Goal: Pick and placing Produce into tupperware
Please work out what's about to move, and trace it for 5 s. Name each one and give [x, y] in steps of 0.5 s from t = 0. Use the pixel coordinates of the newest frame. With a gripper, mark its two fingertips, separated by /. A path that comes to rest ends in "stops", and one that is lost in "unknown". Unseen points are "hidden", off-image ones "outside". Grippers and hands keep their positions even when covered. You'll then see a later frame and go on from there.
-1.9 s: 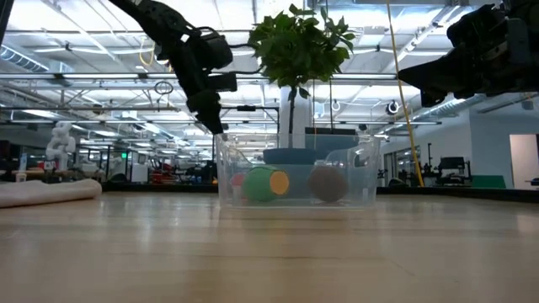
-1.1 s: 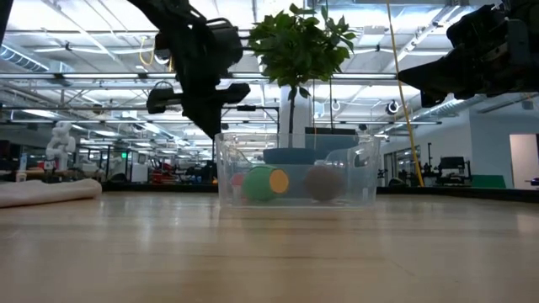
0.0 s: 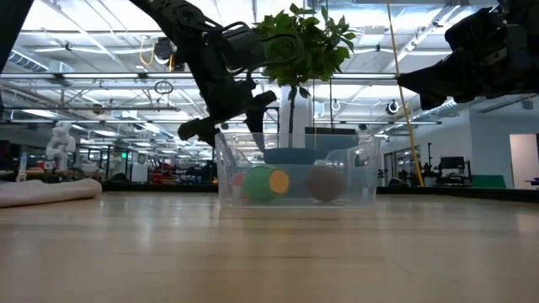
red toy tomato: [241, 183] [241, 183] [241, 183] [241, 183] [241, 183] [241, 183] [241, 183] [241, 153] [240, 122] [222, 93] [193, 64]
robot's left gripper: [264, 152]/[236, 166] [263, 152]/[234, 167] [262, 158]/[232, 172] [261, 171]/[229, 184] [260, 181]/[229, 194] [257, 182]/[229, 194] [255, 182]/[231, 192] [253, 178]/[229, 188] [255, 134]/[235, 146] [239, 84]/[223, 91] [200, 76]/[180, 75]

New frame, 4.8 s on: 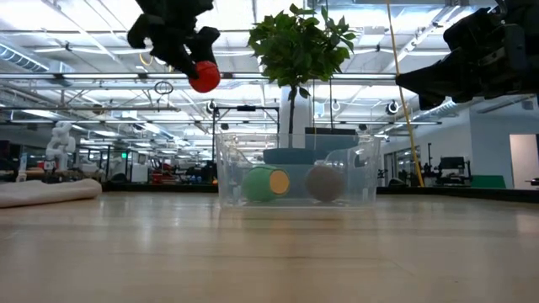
red toy tomato: [204, 77] [178, 44] [163, 32] [165, 50] [172, 13] [181, 20] [184, 38] [182, 51] [215, 45] [250, 41] [271, 78]
robot's left gripper: [217, 78]/[199, 80] [193, 55]/[174, 50] [165, 27]/[143, 14] [170, 64]/[151, 52] [187, 21]/[171, 2] [194, 10]/outside [195, 45]/[178, 31] [195, 52]/[178, 39] [210, 54]/[201, 39] [258, 46]/[249, 28] [287, 79]/[279, 64]

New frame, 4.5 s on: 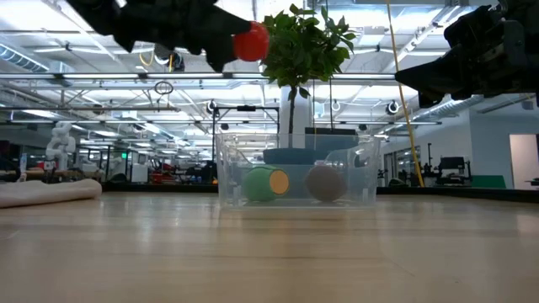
red toy tomato: [250, 41] [271, 78] [287, 112] [286, 135] [287, 150] [288, 164] [285, 176] [283, 180] [292, 181] [297, 183] [296, 183]
green and yellow toy fruit: [265, 183] [265, 183] [265, 183] [264, 183] [260, 183] [255, 183] [248, 183] stops
robot's left gripper: [258, 46]/[249, 28] [287, 79]/[279, 64] [300, 117]/[292, 104] [286, 138]/[286, 127] [295, 135]/[296, 123] [295, 165]/[295, 159] [291, 181]/[290, 177] [290, 182]/[285, 179] [292, 181]/[285, 178] [304, 151]/[296, 149] [288, 63]/[283, 58]

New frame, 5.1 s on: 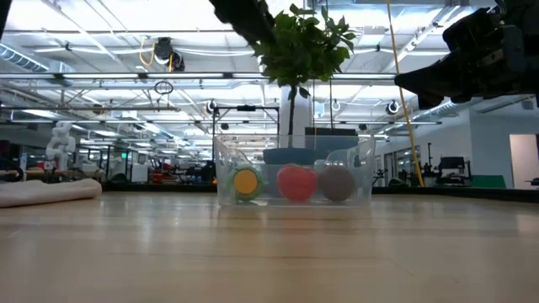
robot's left gripper: [274, 47]/[272, 46] outside [170, 1]/[170, 0] [149, 20]/[149, 20] [123, 27]/[123, 27] [122, 39]/[121, 39] [122, 50]/[122, 50] [111, 48]/[111, 48] [109, 54]/[109, 54] [109, 42]/[104, 40] [94, 28]/[89, 26]
robot's right gripper: [395, 84]/[395, 84] [394, 81]/[394, 81] [394, 79]/[394, 79] [394, 67]/[394, 67] [394, 67]/[394, 67] [392, 63]/[392, 63] [400, 49]/[400, 49] [400, 53]/[400, 53] stops

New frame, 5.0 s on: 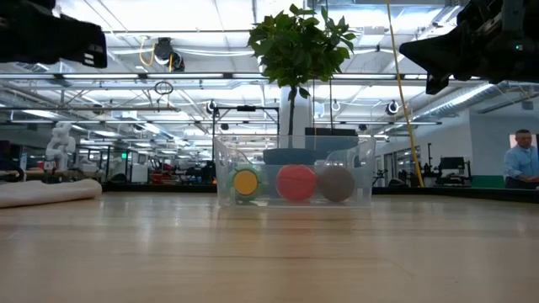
robot's left gripper: [94, 28]/[89, 26] [111, 31]/[107, 28] stops

